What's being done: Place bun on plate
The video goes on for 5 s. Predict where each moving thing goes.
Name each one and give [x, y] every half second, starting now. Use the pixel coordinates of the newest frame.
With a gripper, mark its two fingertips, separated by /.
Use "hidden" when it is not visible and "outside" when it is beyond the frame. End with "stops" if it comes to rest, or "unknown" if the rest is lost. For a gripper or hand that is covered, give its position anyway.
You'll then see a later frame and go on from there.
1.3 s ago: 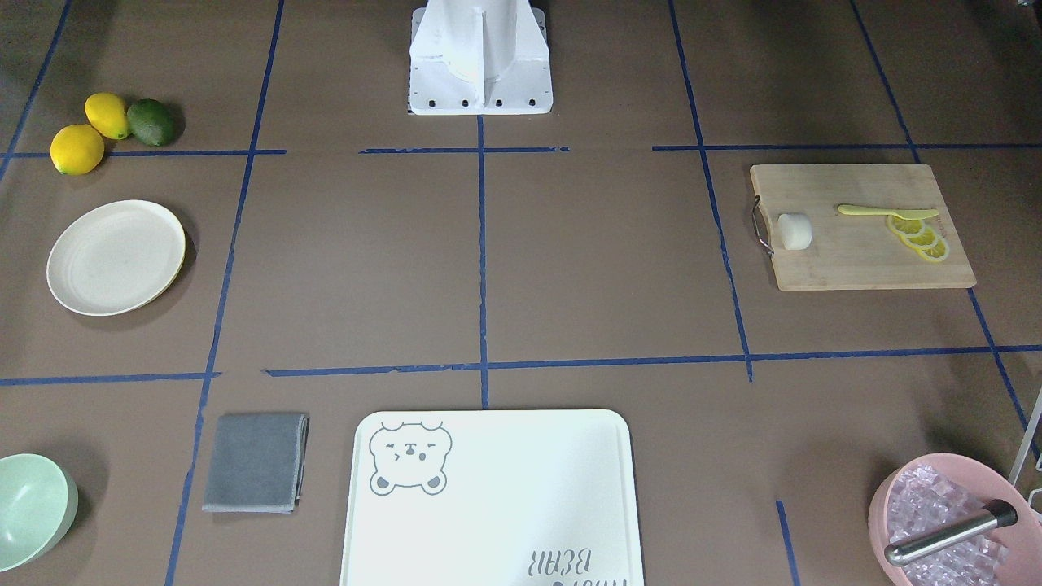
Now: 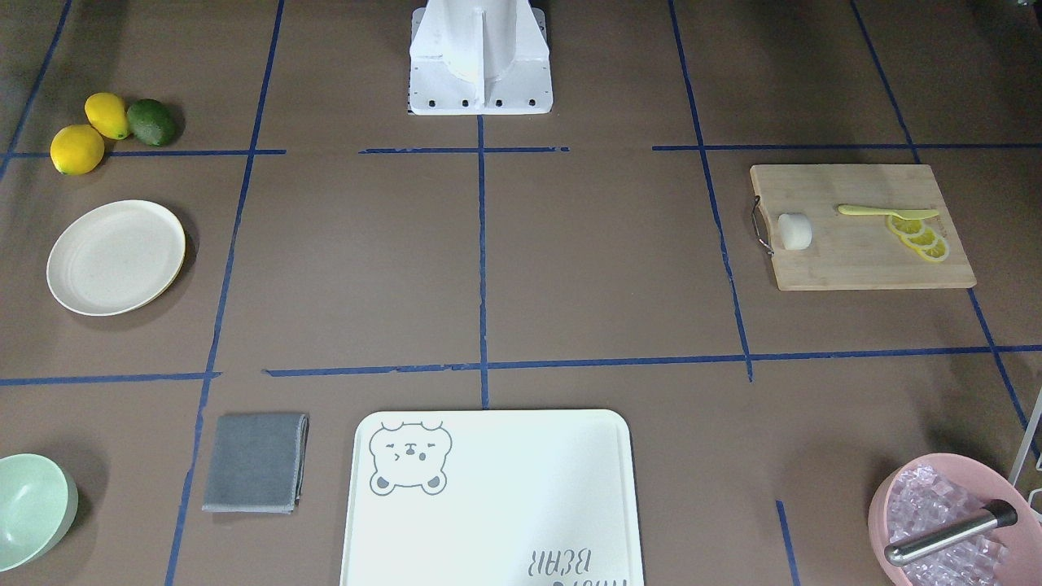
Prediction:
white round plate: [116, 257] [116, 257] [116, 257] [116, 257] [115, 257] [109, 256] [91, 252] [105, 254] [196, 272] [299, 269] [410, 255]
robot's left gripper: outside outside outside outside outside outside outside [1007, 248]/[950, 246] [930, 262]/[876, 263] [879, 255]/[826, 257] [858, 252]/[805, 255]
robot's right gripper: outside outside [63, 258]/[7, 264] [75, 255]/[21, 260] [70, 258]/[39, 261] [60, 259]/[57, 259] [27, 248]/[25, 248] [25, 255]/[23, 256] [115, 268]/[113, 269] [248, 267]/[246, 267] [352, 246]/[349, 246]

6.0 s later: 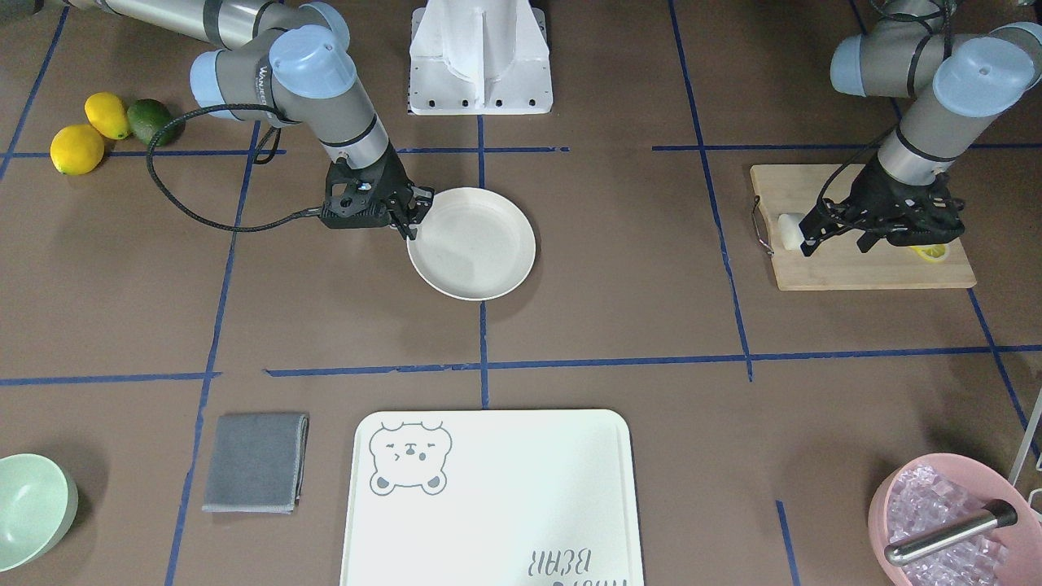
small white bun: [795, 231] [795, 231] [795, 231] [795, 231] [795, 231] [795, 231] [796, 230] [762, 228] [701, 226] [641, 225] [572, 228]
robot's left gripper: [858, 250]/[806, 253] [855, 249]/[803, 251] [834, 238]/[782, 242] [828, 225]/[778, 228] [815, 223]/[769, 227] [804, 227]/[773, 230] [799, 227]/[780, 228] [789, 222]/[777, 222] [745, 229]/[732, 230] [643, 218]/[628, 220] [539, 210]/[525, 212]
robot's right gripper: [413, 235]/[411, 235] [425, 234]/[403, 235] [421, 238]/[366, 237] [382, 243]/[322, 241] [360, 248]/[299, 246] [356, 250]/[294, 248] [356, 250]/[294, 248] [329, 247]/[265, 246] [183, 250]/[112, 255] outside outside

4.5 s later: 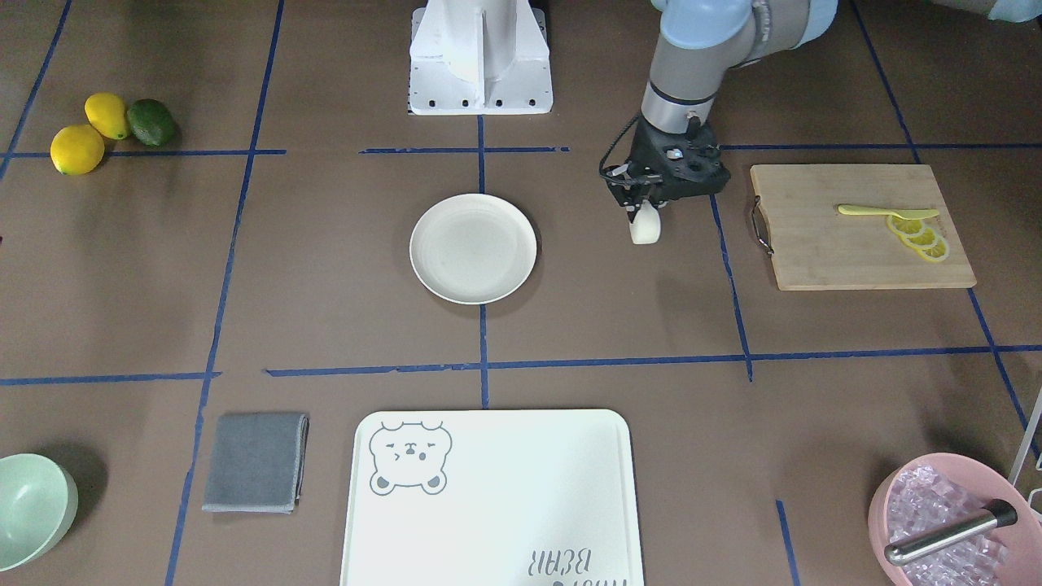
small white bun: [645, 225] [576, 228] [508, 232] [485, 242] [482, 247] stops
robot's left gripper: [649, 220]/[635, 222] [543, 210]/[529, 212] [504, 222]/[490, 224] [488, 239]/[472, 241] [500, 238]/[464, 243] [541, 242]/[484, 246] [689, 254]/[626, 252] [897, 272]/[822, 263] outside/[1018, 239] outside outside
robot's right gripper: [5, 246]/outside outside outside outside outside outside outside outside stops

